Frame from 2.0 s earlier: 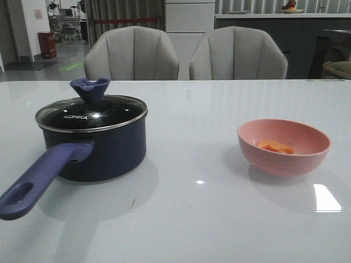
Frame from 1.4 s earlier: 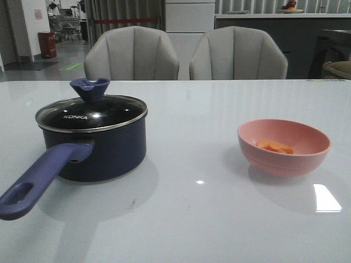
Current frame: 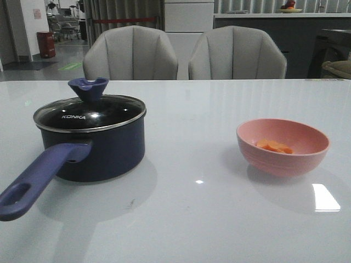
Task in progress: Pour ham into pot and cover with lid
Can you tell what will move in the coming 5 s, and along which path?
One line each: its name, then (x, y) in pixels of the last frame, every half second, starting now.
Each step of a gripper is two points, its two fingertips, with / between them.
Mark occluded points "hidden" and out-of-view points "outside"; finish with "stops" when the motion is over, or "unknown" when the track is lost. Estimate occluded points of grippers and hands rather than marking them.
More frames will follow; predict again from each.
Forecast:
glass pot lid with blue knob: (91, 110) (91, 110) (91, 110) (91, 110) (91, 110) (91, 110) (91, 110) (91, 110) (91, 109) (70, 112) (35, 117)
left gripper: outside outside outside outside (58, 49)/(115, 52) (61, 62)/(115, 64) (64, 78)/(115, 78) (68, 94)/(116, 93) (68, 93)/(115, 92) outside outside

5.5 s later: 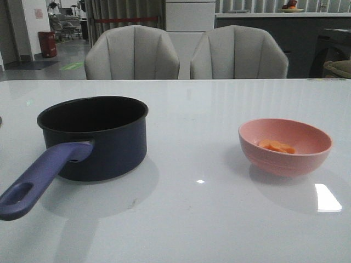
glass pot lid with blue knob: (1, 122) (1, 141) (1, 161) (1, 164) stops

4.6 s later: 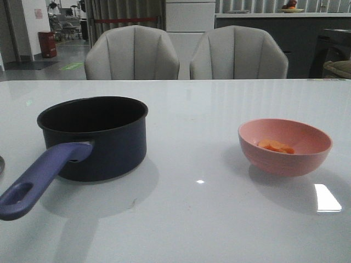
pink bowl: (285, 147) (285, 147) (289, 145) (266, 119) (195, 79) (109, 43) (81, 27) (65, 34) (73, 35) (88, 49) (175, 44)
orange ham slices: (276, 148) (276, 148) (279, 146) (256, 121) (189, 84) (107, 57) (83, 53) (74, 71) (88, 113) hidden hidden
right gripper: outside (313, 140)/(350, 142) (313, 151)/(335, 157) (290, 123)/(308, 125) (222, 81)/(239, 79) (140, 42)/(156, 40) (106, 29)/(122, 29) (80, 51)/(93, 54) (80, 47)/(93, 49) (94, 43)/(109, 45) (201, 47)/(219, 45)

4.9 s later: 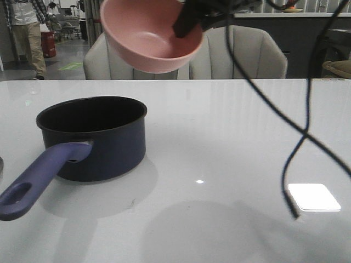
pink bowl: (151, 32) (259, 87) (266, 139) (268, 149) stops
right gripper: (179, 36)/(196, 34) (282, 86)/(301, 84) (285, 139)/(311, 136) (295, 104)/(321, 101) (337, 28)/(350, 30) outside outside outside outside outside outside

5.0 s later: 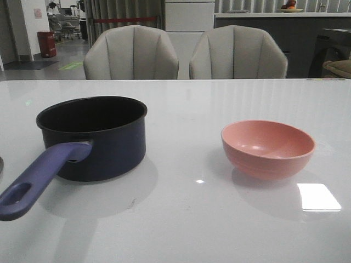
glass pot lid with blue knob: (1, 164) (1, 164) (1, 164) (1, 164) (2, 160) (2, 139) (6, 92) (45, 75) (72, 90) (88, 102) (89, 108)
left gripper: outside outside outside outside outside outside outside (18, 58)/(62, 55) (49, 71)/(91, 72) (68, 82)/(109, 86) (70, 89)/(112, 92)

